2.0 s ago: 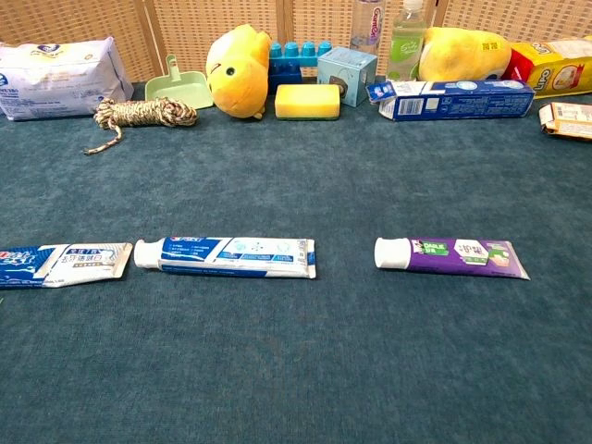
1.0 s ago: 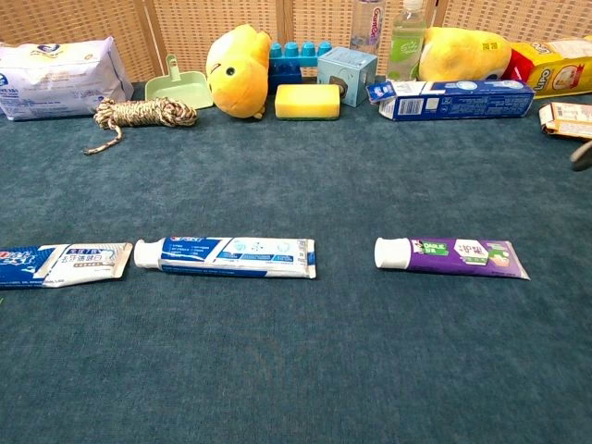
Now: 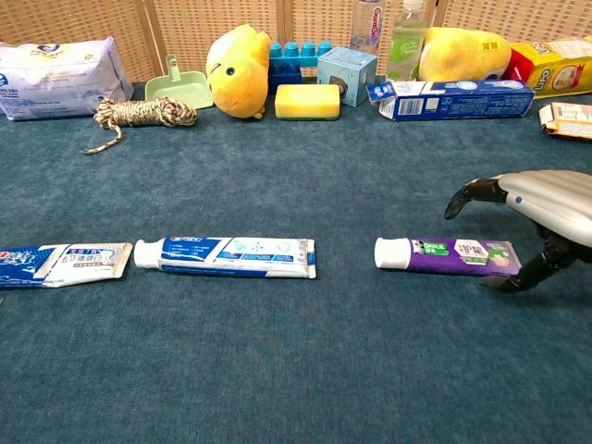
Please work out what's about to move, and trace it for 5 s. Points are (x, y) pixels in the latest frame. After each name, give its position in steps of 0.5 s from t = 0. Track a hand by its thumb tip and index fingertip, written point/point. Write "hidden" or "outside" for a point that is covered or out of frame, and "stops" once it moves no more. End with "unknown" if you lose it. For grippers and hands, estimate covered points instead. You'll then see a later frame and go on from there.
purple toothpaste tube: (450, 257) (448, 255) (442, 249) (443, 250) (447, 246) (453, 227) (462, 205) (452, 196) (434, 203) (435, 194) (429, 203)
left robot hand: outside outside outside outside outside outside (0, 153)/(5, 90) (36, 166)/(79, 102) (121, 177)/(168, 111) (113, 176)/(154, 110) (117, 179)/(155, 122)
right robot hand: (480, 282)/(447, 217) (465, 275)/(432, 216) (464, 265)/(434, 214) (460, 268)/(439, 232) (454, 264)/(436, 228) (450, 245)/(439, 208) (454, 222)/(450, 186) (444, 211)/(442, 178) (426, 215)/(428, 184) (426, 207)/(429, 177) (421, 222)/(419, 184)

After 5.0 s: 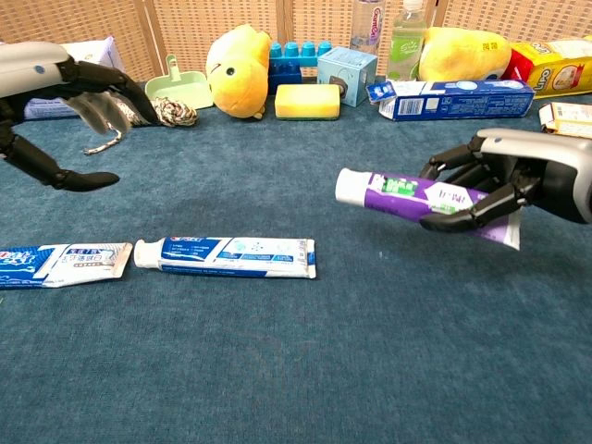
purple toothpaste tube: (429, 203) (421, 204) (398, 206) (380, 208) (366, 212) (364, 210) (366, 202) (380, 187) (397, 174) (403, 166) (412, 166)
left robot hand: (117, 179)/(155, 122) (167, 183)/(216, 129) (217, 185)/(279, 125) (240, 206)/(309, 142) (249, 209)/(307, 156) (253, 200)/(293, 162) (253, 190)/(286, 155) (254, 176)/(288, 139) (256, 166)/(289, 128) (251, 160)/(281, 123) (246, 142)/(285, 94)
right robot hand: (421, 222)/(419, 184) (413, 222)/(413, 184) (395, 222)/(394, 187) (379, 224)/(379, 191) (366, 228)/(367, 197) (364, 222)/(370, 200) (367, 210)/(374, 197) (383, 189)/(383, 188) (405, 171)/(395, 180) (413, 162)/(393, 178) (418, 162)/(392, 181)

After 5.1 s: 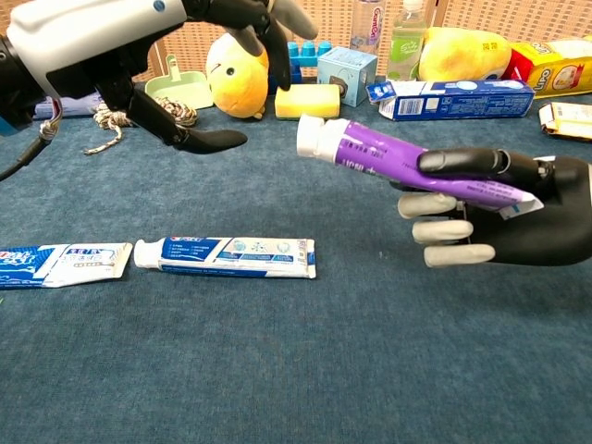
purple toothpaste tube: (413, 166) (406, 167) (406, 162) (416, 151) (423, 138) (432, 151) (465, 138) (520, 111) (538, 177) (535, 301) (533, 302)
left robot hand: (245, 139)/(286, 89) (252, 160)/(302, 106) (243, 166)/(293, 113) (234, 173)/(278, 126) (234, 185)/(279, 136) (169, 130)/(215, 70) (65, 110)/(108, 44) (0, 117)/(27, 50) outside outside outside
right robot hand: (419, 162)/(392, 181) (410, 164)/(384, 183) (411, 155)/(385, 178) (418, 143)/(390, 168) (422, 128)/(393, 155) (432, 146)/(415, 162) (464, 135)/(455, 146) (518, 93)/(504, 121) (560, 93)/(520, 110) (590, 125)/(516, 100) (590, 130)/(534, 94)

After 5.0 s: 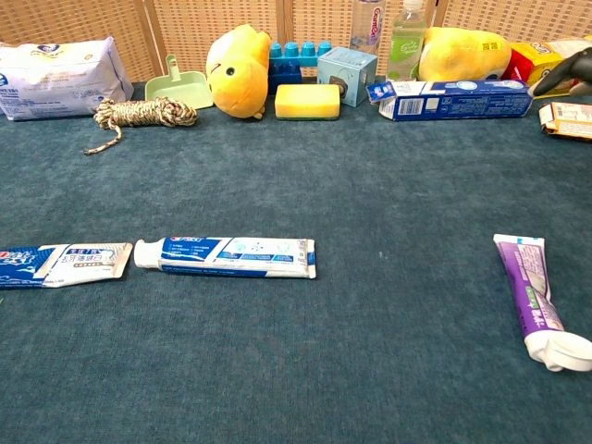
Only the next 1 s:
right robot hand: (590, 130)/(534, 94) (580, 134)/(583, 94) outside

